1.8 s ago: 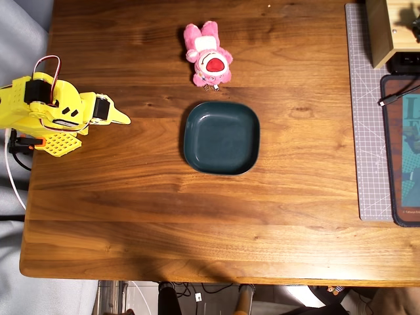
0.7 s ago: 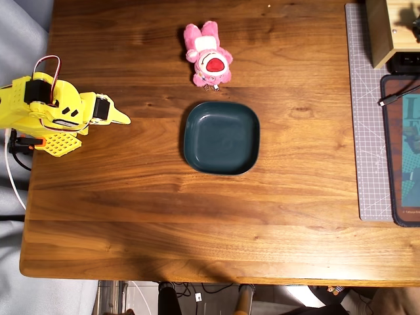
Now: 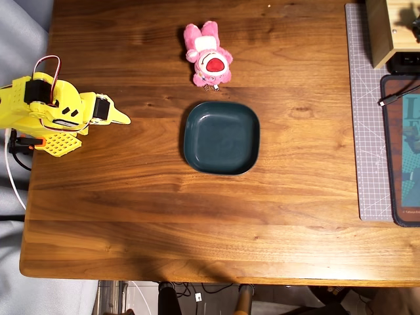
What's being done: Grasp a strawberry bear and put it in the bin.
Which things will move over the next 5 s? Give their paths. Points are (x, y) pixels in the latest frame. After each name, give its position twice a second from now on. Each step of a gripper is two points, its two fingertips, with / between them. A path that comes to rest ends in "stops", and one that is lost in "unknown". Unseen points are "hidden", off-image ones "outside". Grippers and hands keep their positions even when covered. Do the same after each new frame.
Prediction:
yellow robot gripper: (129, 121)/(127, 122) (129, 121)/(127, 122) (129, 121)/(127, 122) (129, 121)/(127, 122) (138, 111)/(136, 113) (147, 102)/(145, 105) (163, 65)/(157, 69) (189, 40)/(175, 45) (214, 50)/(188, 58) (225, 45)/(186, 60) (226, 46)/(186, 61)

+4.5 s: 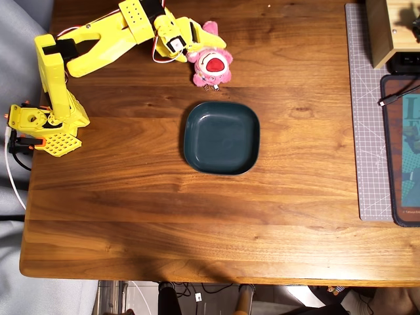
pink plush bear: (208, 54) (208, 54) (208, 54) (208, 54) (203, 57) (199, 59) (186, 77) (173, 95) (201, 111) (219, 118) (202, 109)
yellow robot gripper: (225, 45)/(186, 60) (226, 46)/(186, 61) (226, 46)/(186, 62) (226, 47)/(186, 62) (216, 52)/(187, 62) (205, 57)/(188, 61) (193, 78)/(178, 80) (181, 98)/(169, 100) (209, 114)/(197, 114) (227, 120)/(213, 121) (211, 110)/(199, 111)

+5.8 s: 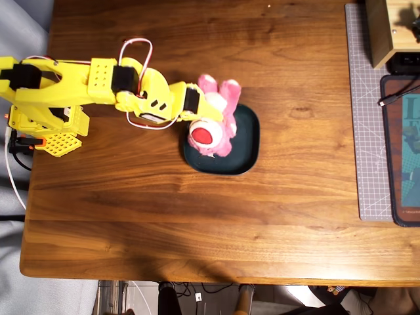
pink plush bear: (213, 117) (216, 126) (221, 142) stops
yellow robot gripper: (222, 119)/(209, 119) (228, 122)/(210, 123) (225, 117)/(200, 123) (155, 117)/(152, 119) (128, 117)/(126, 118) (130, 120)/(128, 121) stops

